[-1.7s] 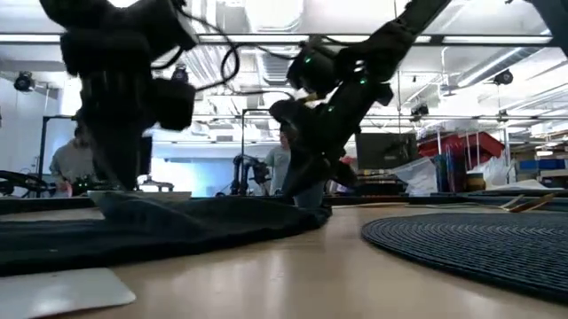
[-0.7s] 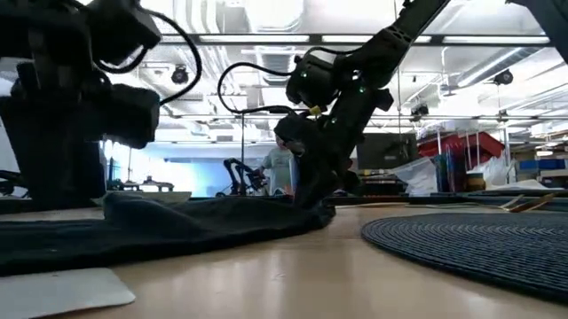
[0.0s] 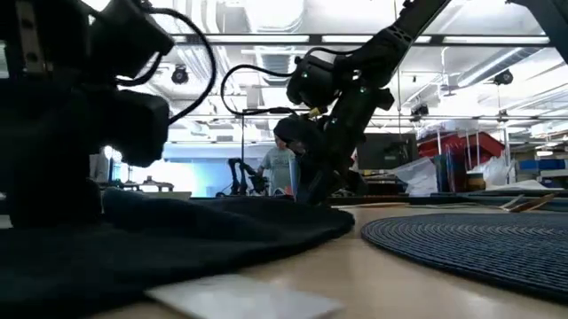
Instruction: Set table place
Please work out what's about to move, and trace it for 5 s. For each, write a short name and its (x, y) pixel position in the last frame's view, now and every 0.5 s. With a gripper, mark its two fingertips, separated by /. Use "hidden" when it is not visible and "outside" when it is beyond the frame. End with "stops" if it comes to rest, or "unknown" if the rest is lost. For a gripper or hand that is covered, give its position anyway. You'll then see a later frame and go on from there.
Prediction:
black cloth napkin: (155, 245) (158, 243) (160, 242) (161, 247) (169, 255) (196, 262) (209, 263) (209, 263) (209, 263) (207, 264) (202, 263)
left gripper: (40, 236)/(75, 232) (74, 217)/(100, 213) (89, 210)/(105, 207) (40, 238)/(58, 236) (16, 247)/(47, 242) (15, 221)/(46, 215) (81, 165)/(107, 160) (143, 159)/(161, 155) (181, 187)/(192, 185) (203, 209)/(208, 209) (164, 182)/(170, 180)
right gripper: (299, 207)/(306, 209) (294, 195)/(301, 197) (291, 188)/(297, 190) (298, 200)/(304, 202) (311, 205)/(318, 207) (307, 174)/(313, 176) (314, 106)/(320, 110) (322, 82)/(329, 87) (324, 93)/(331, 98) (326, 101)/(333, 108) (321, 123)/(327, 128)

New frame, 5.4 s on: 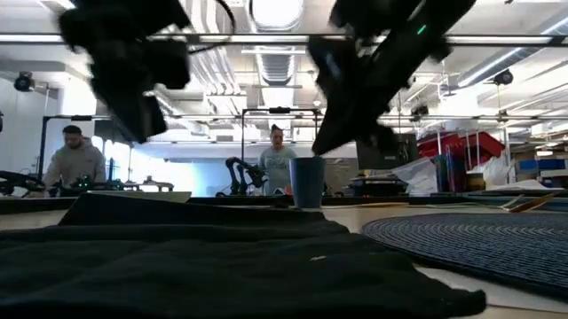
black cloth napkin: (201, 261) (201, 261) (201, 261) (201, 261) (191, 252) (164, 204) (175, 197) (185, 190) (195, 183) (211, 155) (216, 126)
left gripper: (138, 144)/(145, 141) (122, 166)/(134, 161) (105, 188)/(123, 180) (89, 211)/(112, 200) (105, 200)/(115, 195) (137, 110)/(145, 105) (138, 107)/(146, 103) (138, 104)/(146, 100) (139, 101)/(147, 97) (141, 73)/(149, 70) (139, 42)/(147, 39)
right gripper: (312, 151)/(318, 155) (306, 154)/(315, 164) (299, 158)/(312, 173) (292, 161)/(310, 183) (296, 135)/(306, 150) (294, 120)/(302, 137) (295, 123)/(303, 136) (296, 126)/(304, 134) (297, 129)/(305, 133) (298, 82)/(306, 86) (297, 35)/(306, 39)

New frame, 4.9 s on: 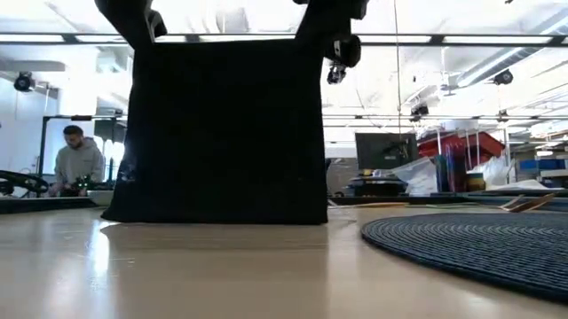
black cloth napkin: (224, 133) (186, 97) (222, 170) (219, 185) (204, 196) (192, 207) (164, 215) (113, 215) (62, 215) (35, 213) (9, 210)
left gripper: (142, 51)/(150, 49) (126, 3)/(135, 1) (138, 117)/(146, 114) (129, 151)/(138, 148) (114, 160)/(122, 157) (145, 161)/(152, 159) (141, 169)/(150, 167) (87, 187)/(98, 185) (32, 206)/(46, 204) outside outside
right gripper: (298, 44)/(307, 48) (293, 0)/(304, 4) (291, 110)/(301, 113) (293, 147)/(303, 150) (301, 165)/(312, 168) (304, 125)/(312, 129) (316, 90)/(323, 96) (341, 64)/(348, 70) (367, 39)/(374, 43) (380, 38)/(386, 43) (394, 37)/(399, 43)

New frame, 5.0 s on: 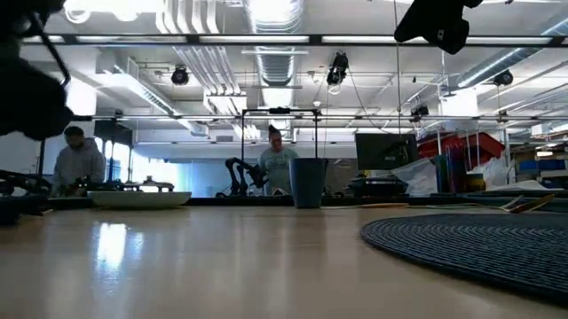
right gripper: (394, 37)/(399, 43) (395, 38)/(400, 44) (396, 39)/(401, 45) (395, 42)/(401, 47) (395, 44)/(400, 50) (394, 47)/(399, 53) (394, 49)/(399, 54) (394, 49)/(399, 54) (394, 49)/(399, 54) (394, 49)/(399, 54) (393, 59)/(398, 64)

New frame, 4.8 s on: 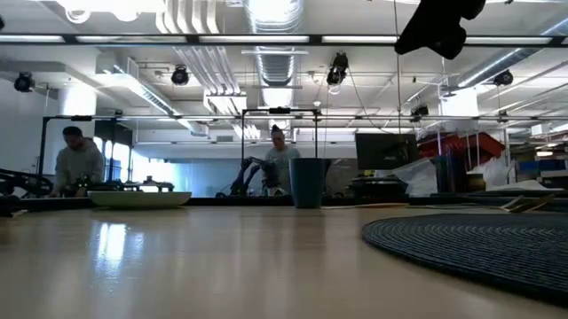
gold fork: (470, 205) (470, 205) (470, 205) (470, 205) (474, 205) (482, 206) (486, 206) (488, 207) (491, 207) stops
left gripper: outside outside outside (296, 92)/(301, 88) (297, 104)/(302, 100) (296, 110)/(301, 106) (295, 111)/(300, 107) (294, 111)/(299, 108) (293, 112)/(299, 109) (291, 113)/(296, 110) (287, 116)/(292, 112)
right gripper: (394, 49)/(399, 54) (391, 75)/(397, 79) (389, 101)/(395, 104) (400, 154)/(407, 156) (433, 189)/(442, 191) (446, 202)/(456, 204) (452, 202)/(469, 203) (438, 197)/(454, 198) (406, 186)/(416, 187) (379, 188)/(384, 189) (381, 202)/(388, 202)

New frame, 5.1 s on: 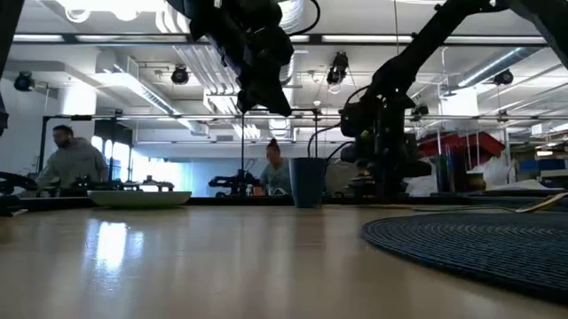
gold fork: (493, 207) (493, 207) (493, 207) (493, 207) (493, 207) (488, 205) (472, 187) (394, 160) (293, 162) (247, 181) (240, 200)
gold spoon: (495, 206) (495, 206) (495, 206) (495, 206) (495, 206) (487, 206) (460, 206) (454, 206) stops
left gripper: (286, 116)/(291, 113) (287, 116)/(292, 113) (286, 120)/(291, 116) (282, 127)/(288, 122) (280, 132)/(285, 128) (280, 132)/(286, 128) (280, 122)/(286, 118) outside outside outside outside
right gripper: (382, 204)/(390, 205) (375, 173)/(381, 174) (411, 185)/(419, 187) (449, 191)/(461, 193) (480, 199)/(493, 201) (478, 207)/(487, 209) (460, 189)/(468, 191) (380, 164)/(387, 165) (279, 167)/(287, 169) (241, 182)/(249, 184) (245, 191)/(256, 193)

